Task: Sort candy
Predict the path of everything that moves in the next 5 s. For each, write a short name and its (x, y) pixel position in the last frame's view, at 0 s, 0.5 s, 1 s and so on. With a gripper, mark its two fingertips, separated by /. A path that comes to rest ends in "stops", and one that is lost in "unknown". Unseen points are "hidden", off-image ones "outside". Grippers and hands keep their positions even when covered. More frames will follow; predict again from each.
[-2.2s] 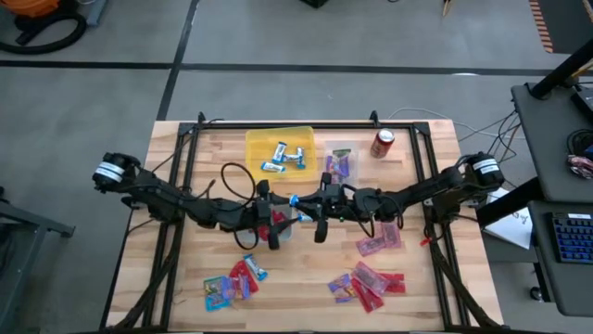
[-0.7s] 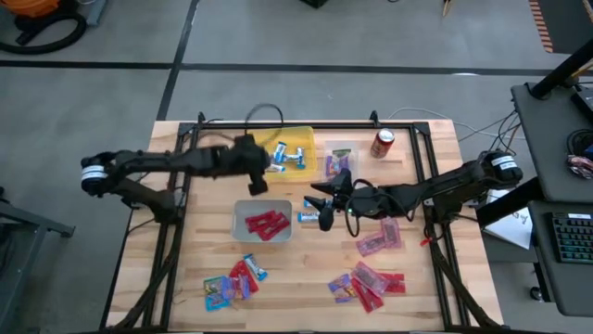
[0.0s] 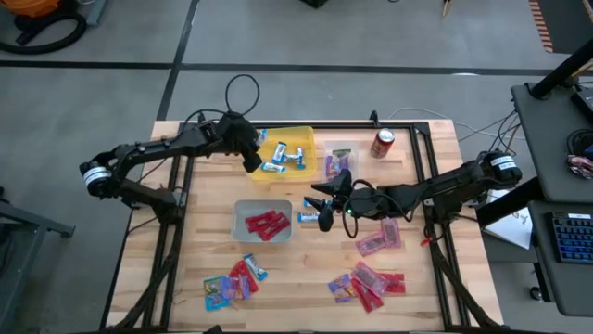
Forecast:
blue and white candy bar: (260, 138) (266, 151) stops
robot's left gripper: (257, 146)/(258, 147) (258, 150)/(261, 154) (260, 154)/(264, 162) (263, 176)/(265, 185) (262, 178)/(263, 187) (262, 178)/(264, 187) (262, 177)/(264, 187) (263, 178)/(264, 187) (264, 179)/(265, 188) (267, 180)/(268, 190) (271, 181)/(272, 191)
robot's right gripper: (305, 197)/(311, 187) (305, 197)/(311, 187) (312, 201)/(319, 193) (336, 226)/(344, 220) (382, 225)/(393, 221) (384, 228)/(393, 223) (383, 228)/(385, 227) (379, 221)/(379, 221) (378, 218)/(379, 218) (375, 225)/(384, 221) (377, 224)/(385, 220)

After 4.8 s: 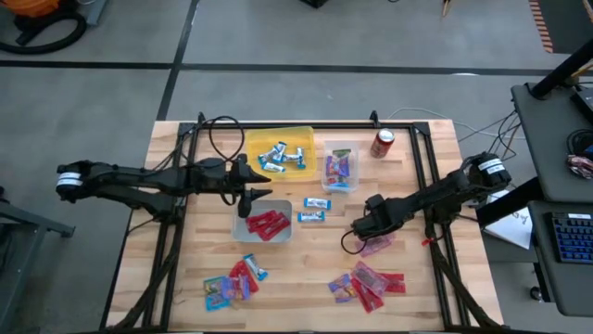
pinkish red candy packet: (383, 228) (379, 227) (372, 222) (365, 217) (359, 214) (355, 217) (352, 219) (341, 223) (322, 230) (302, 237) (291, 235)
robot's left gripper: (271, 181)/(272, 190) (271, 182)/(272, 191) (273, 191)/(273, 201) (276, 197)/(276, 207) (278, 197)/(278, 207) (279, 198)/(279, 208) (282, 199)/(282, 209) (287, 209)/(285, 220) (292, 221)/(289, 232) (299, 230)/(294, 241) (301, 235)/(300, 236)
robot's right gripper: (376, 225)/(386, 220) (378, 222)/(378, 221) (358, 216)/(358, 216) (363, 212)/(363, 212) (360, 220)/(364, 218) (354, 224)/(365, 219) (358, 222)/(359, 222) (324, 226)/(324, 226) (306, 250)/(306, 249) (300, 239)/(300, 239) (300, 238)/(300, 237)

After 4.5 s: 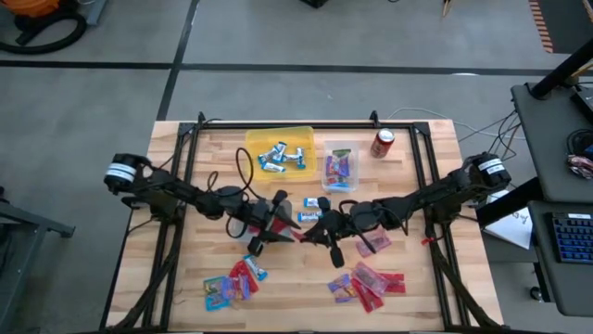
pinkish red candy packet: (302, 237) (291, 235) (280, 234) (273, 230) (268, 225) (262, 220) (264, 220) stops
robot's left gripper: (299, 230)/(294, 241) (301, 235)/(300, 236) (290, 237)/(290, 237) (260, 220)/(259, 220) (260, 222)/(260, 225) (263, 217)/(262, 225) (264, 214)/(262, 223) (269, 223)/(267, 232) (277, 231)/(274, 241) stops
robot's right gripper: (300, 239)/(300, 239) (300, 238)/(300, 237) (300, 231)/(301, 220) (302, 231)/(303, 217) (304, 229)/(308, 217) (310, 224)/(315, 211) (315, 223)/(320, 211) (317, 222)/(320, 209) (311, 221)/(313, 209) (311, 222)/(312, 214) (311, 221)/(312, 220)

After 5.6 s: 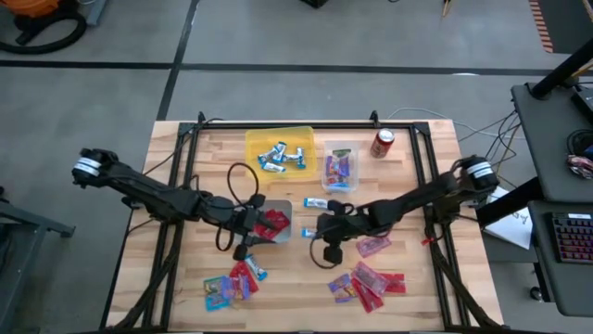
blue and white candy bar: (314, 233) (307, 246) (301, 244) (298, 242) (287, 223) (264, 171) (261, 155) (265, 150) stops
robot's left gripper: (279, 233)/(276, 242) (292, 233)/(289, 243) (296, 239)/(293, 249) (295, 242)/(295, 243) (289, 227)/(289, 227) (264, 169)/(264, 169) (262, 149)/(263, 150) (266, 149)/(268, 152) (269, 157)/(271, 163) (271, 179)/(272, 186) (277, 175)/(278, 183)
robot's right gripper: (316, 235)/(316, 235) (310, 249)/(310, 249) (304, 245)/(304, 245) (301, 239)/(301, 239) (299, 226)/(300, 219) (304, 213)/(307, 202) (308, 205)/(311, 195) (309, 206)/(313, 196) (319, 210)/(324, 201) (335, 245)/(339, 238) (354, 277)/(359, 272)

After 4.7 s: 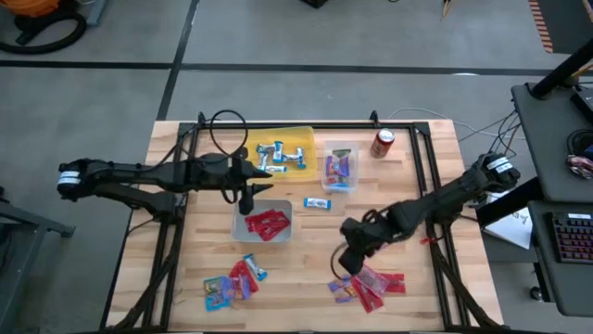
pinkish red candy packet: (371, 278) (371, 278) (371, 278) (371, 277) (370, 275) (367, 270) hidden hidden (319, 249) (301, 239) (288, 231)
red candy packet: (367, 293) (367, 293) (367, 292) (368, 290) (368, 287) (362, 280) (356, 274) stops
robot's left gripper: (272, 177)/(273, 185) (280, 175)/(281, 183) (282, 177)/(283, 185) (283, 177)/(284, 185) (283, 180)/(284, 189) (283, 182)/(284, 190) (283, 182)/(284, 189) (286, 193)/(285, 202) (297, 227)/(293, 235) (298, 234)/(294, 241) (297, 236)/(297, 236)
robot's right gripper: (345, 262)/(349, 256) (362, 280)/(368, 275) (361, 284)/(371, 273) (365, 283)/(371, 275) (367, 278)/(367, 277) (361, 271)/(361, 270) (354, 263)/(357, 259) (351, 256)/(351, 256) (310, 254)/(310, 254) (302, 238)/(302, 238) (301, 238)/(301, 233)

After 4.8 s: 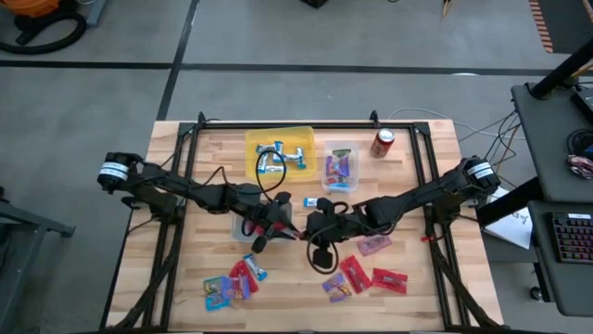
pinkish red candy packet: (296, 234) (277, 227) (259, 219) (257, 222) stops
blue and white candy bar: (317, 203) (317, 203) (317, 203) (317, 203) (317, 203) (317, 203) (317, 203) (317, 203) (317, 205) (315, 212) (314, 219)
robot's left gripper: (298, 234)/(296, 239) (286, 234)/(286, 234) (255, 217)/(255, 217) (254, 226)/(254, 226) (259, 224)/(259, 227) (259, 210)/(260, 215) stops
robot's right gripper: (301, 237)/(301, 236) (303, 239)/(304, 229) (302, 234)/(304, 221) (301, 228)/(303, 216) (301, 223)/(303, 211) (310, 217)/(315, 206) (314, 220)/(318, 210) (322, 212)/(325, 208) (325, 202)/(325, 201) (321, 205)/(321, 205) (318, 208)/(318, 208)

